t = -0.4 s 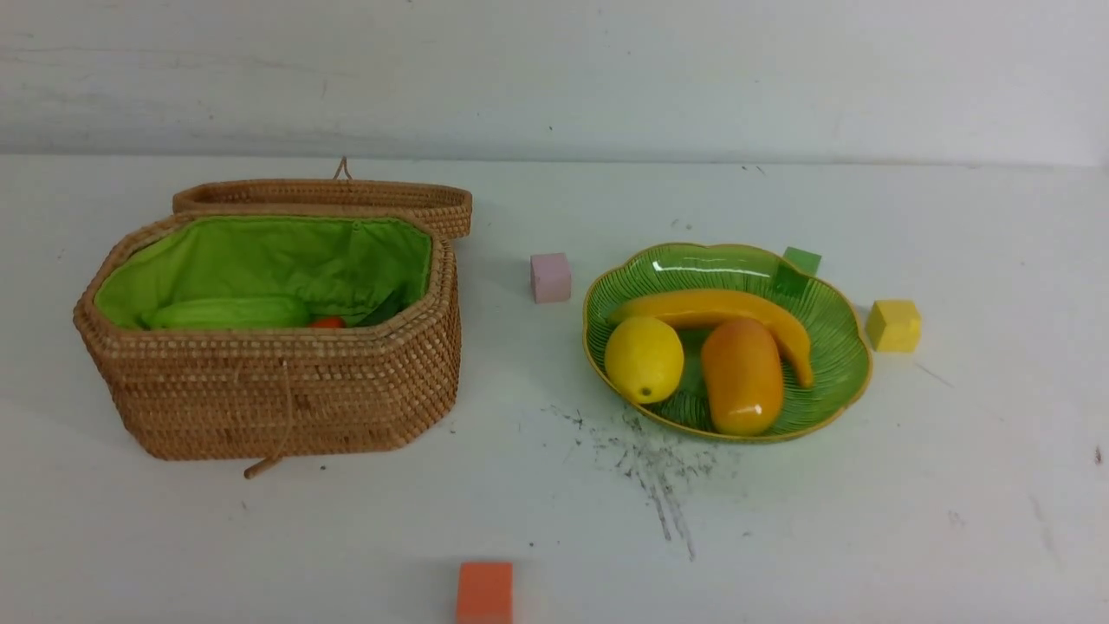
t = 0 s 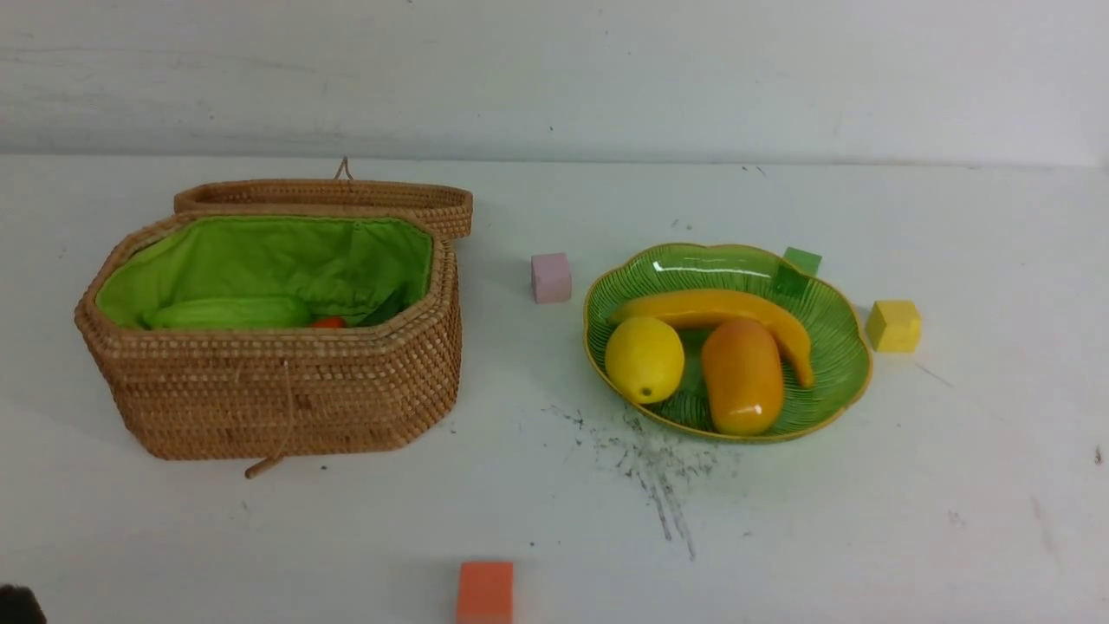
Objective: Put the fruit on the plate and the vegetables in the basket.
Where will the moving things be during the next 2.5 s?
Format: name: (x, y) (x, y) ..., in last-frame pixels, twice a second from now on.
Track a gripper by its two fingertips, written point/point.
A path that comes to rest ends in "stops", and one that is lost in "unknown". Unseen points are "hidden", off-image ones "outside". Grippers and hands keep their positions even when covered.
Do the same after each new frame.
robot's left gripper: (33, 617)/(33, 617) outside stops

